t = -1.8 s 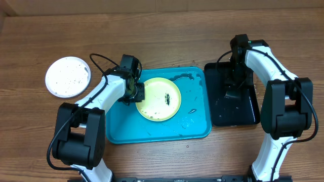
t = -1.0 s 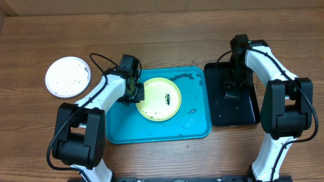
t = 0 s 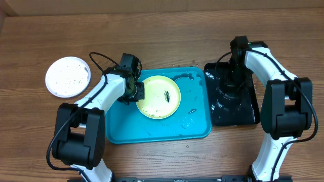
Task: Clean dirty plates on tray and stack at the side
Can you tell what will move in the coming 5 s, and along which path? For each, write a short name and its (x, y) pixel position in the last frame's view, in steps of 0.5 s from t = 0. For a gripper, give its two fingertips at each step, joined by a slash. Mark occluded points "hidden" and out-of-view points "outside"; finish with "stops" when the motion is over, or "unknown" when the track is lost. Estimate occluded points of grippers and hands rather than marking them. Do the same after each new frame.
yellow plate: (158, 97) (159, 97) (162, 98) (165, 99) stops
green sponge: (232, 88) (238, 87) (239, 89) (239, 92) (239, 92) (234, 84) (199, 83) (177, 89) (177, 93) (178, 96) (172, 101)
robot's left gripper: (136, 98)/(136, 98) (135, 98)/(138, 97) (141, 99)/(142, 99) (143, 99)/(143, 99) stops
robot's right gripper: (232, 91)/(232, 91) (239, 87)/(239, 87) (240, 89)/(240, 89) (240, 93)/(240, 93) (238, 91)/(238, 91) (238, 80)/(238, 80) (197, 79)/(197, 79) (173, 85)/(173, 85) (179, 89)/(179, 89) (181, 91)/(181, 91) (167, 99)/(167, 99)

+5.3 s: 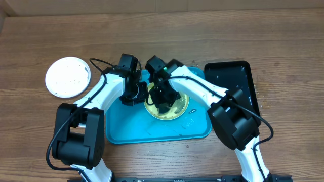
yellow plate: (167, 98) (167, 97) (167, 97) (167, 97) (167, 97) (167, 97) (167, 97) (167, 97) (167, 91) (169, 76) (191, 71)
green sponge: (164, 105) (172, 83) (160, 97) (166, 102) (199, 88) (233, 81) (235, 87) (233, 87) stops
robot's left gripper: (144, 100)/(144, 100) (144, 100)/(144, 100) (144, 100)/(144, 100) (145, 100)/(145, 100) (145, 100)/(145, 100) (145, 100)/(145, 100) (144, 99)/(144, 99) (142, 99)/(146, 98) (145, 100)/(146, 100) (145, 81)/(145, 81) (169, 69)/(169, 69)
robot's right gripper: (161, 106)/(161, 106) (169, 82)/(169, 82) (158, 97)/(158, 97) (167, 109)/(167, 109) (188, 80)/(188, 80) (236, 79)/(236, 79) (234, 88)/(239, 87) (242, 67)/(259, 68) (271, 68)/(297, 76) stops

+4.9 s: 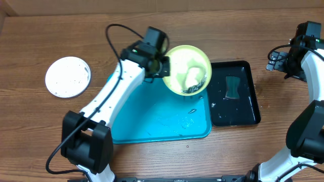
yellow plate: (187, 70) (210, 74) (230, 78) (239, 77) (242, 77) (239, 86) (205, 77) (114, 68) (74, 69) (69, 75) (68, 76)
robot's left gripper: (162, 70)/(162, 70) (185, 71)/(185, 71) (205, 70)/(205, 70) (227, 71)/(227, 71) (229, 73)/(229, 73) (220, 84)/(220, 84) (181, 69)/(181, 69) (91, 72)/(91, 71) (46, 82)/(46, 82) (47, 88)/(53, 81) (79, 76)/(95, 61)

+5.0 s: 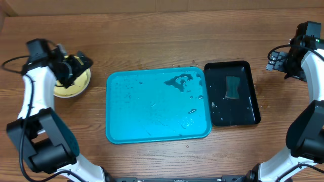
robot's left gripper: (79, 76)/(95, 61) (102, 71)/(119, 60) stops
robot's right gripper: (271, 68)/(298, 76) (271, 68)/(298, 76) (271, 68)/(298, 76) (242, 47)/(274, 47) (280, 90)/outside (276, 95)/(319, 91) (244, 102)/(277, 93) (233, 104)/(260, 98) stops

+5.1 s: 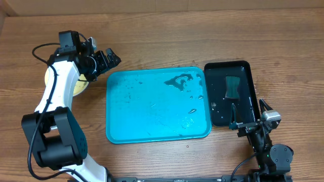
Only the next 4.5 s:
robot's left gripper: (103, 71)/(120, 60) (65, 52)/(94, 44) (57, 105)/(94, 103) (67, 113)/(100, 113) (73, 98)/(105, 104) (92, 108)/(116, 104) stops

